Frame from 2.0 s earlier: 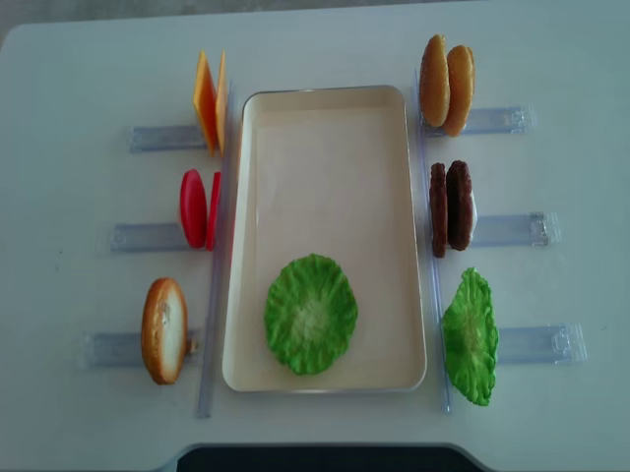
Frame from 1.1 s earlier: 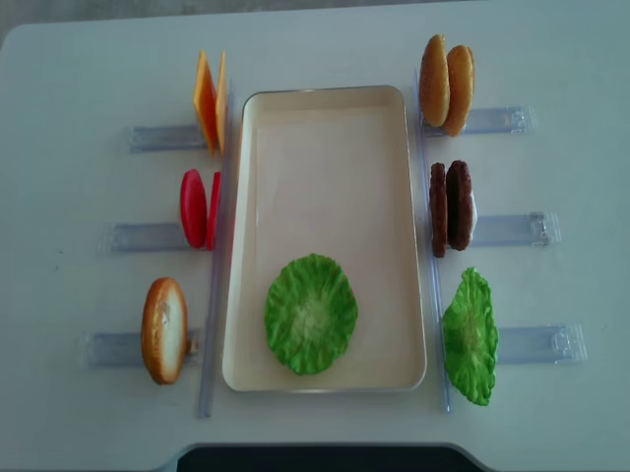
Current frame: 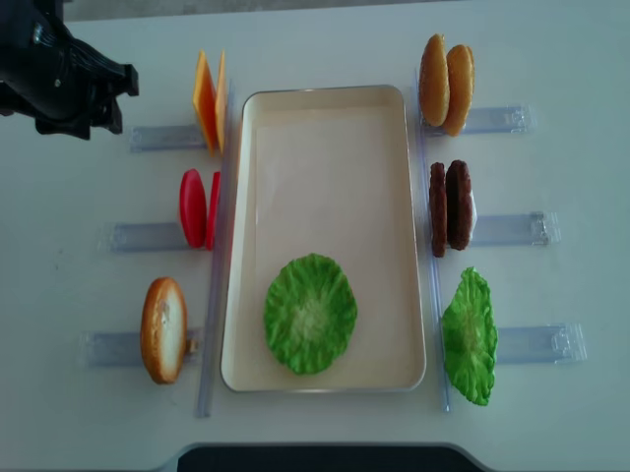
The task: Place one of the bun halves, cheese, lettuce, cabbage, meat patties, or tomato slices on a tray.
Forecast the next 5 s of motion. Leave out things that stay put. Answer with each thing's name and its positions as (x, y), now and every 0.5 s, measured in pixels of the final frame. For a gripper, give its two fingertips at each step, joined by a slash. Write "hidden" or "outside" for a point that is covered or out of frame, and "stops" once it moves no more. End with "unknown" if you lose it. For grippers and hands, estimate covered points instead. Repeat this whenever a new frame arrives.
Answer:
red tomato slice: (214, 210) (214, 210) (214, 210) (215, 213) (212, 213) (211, 210) (204, 193) (195, 172) (196, 195) (215, 247) (308, 258)
robot's left gripper: (62, 151)/(96, 145) (177, 168)/(211, 166) (193, 183)/(227, 180) (204, 208)/(236, 205) (192, 220)/(224, 220) (195, 221)/(211, 221) (213, 175)/(220, 176) (191, 149)/(199, 149) (126, 248)/(134, 247) (208, 248)/(214, 247) (312, 250)/(316, 248)

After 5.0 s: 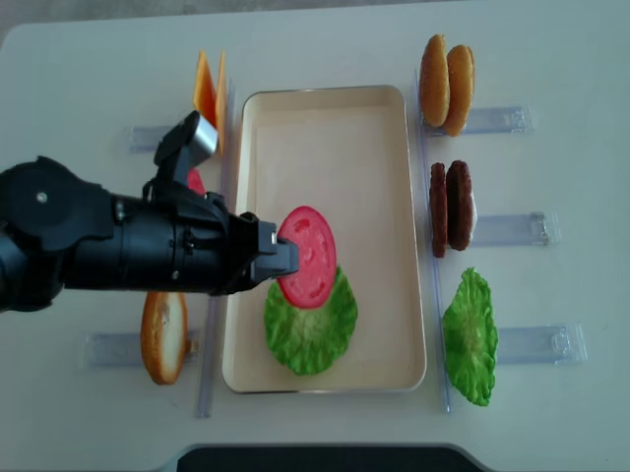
red tomato slice: (306, 257) (324, 279) (323, 286) (323, 293) (323, 303) (323, 314) (319, 321) stops
green lettuce leaf: (311, 314) (311, 314) (311, 314) (311, 314) (316, 318) (322, 323) stops
robot's left gripper: (308, 253)/(312, 251) (329, 272)/(333, 270) (316, 312)/(320, 311) (327, 291)/(331, 289) (318, 295)/(322, 294) (318, 316)/(327, 313) (298, 332)/(333, 321) (261, 294)/(299, 283) (81, 276)/(133, 280) outside/(41, 288) outside/(31, 323)

